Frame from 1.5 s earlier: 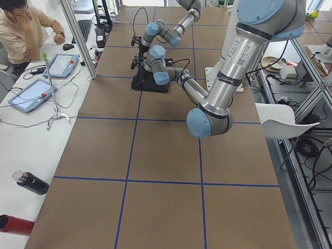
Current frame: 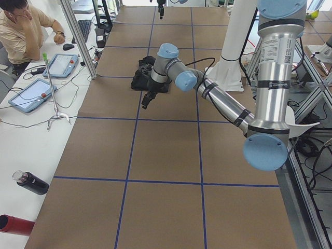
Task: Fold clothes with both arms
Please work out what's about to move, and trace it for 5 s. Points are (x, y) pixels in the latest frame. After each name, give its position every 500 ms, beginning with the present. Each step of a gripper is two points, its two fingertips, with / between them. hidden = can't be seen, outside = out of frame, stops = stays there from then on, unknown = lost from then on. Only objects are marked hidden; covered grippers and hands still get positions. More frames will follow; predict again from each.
robot's left gripper: (145, 106)/(153, 97) (141, 144)/(150, 131) (154, 179)/(159, 162) (170, 183)/(173, 163) (169, 181)/(172, 163) (169, 184)/(173, 166) (168, 182)/(172, 164) stops
robot's right gripper: (161, 20)/(159, 14) (171, 7)/(169, 2) (177, 5)/(176, 0) stops

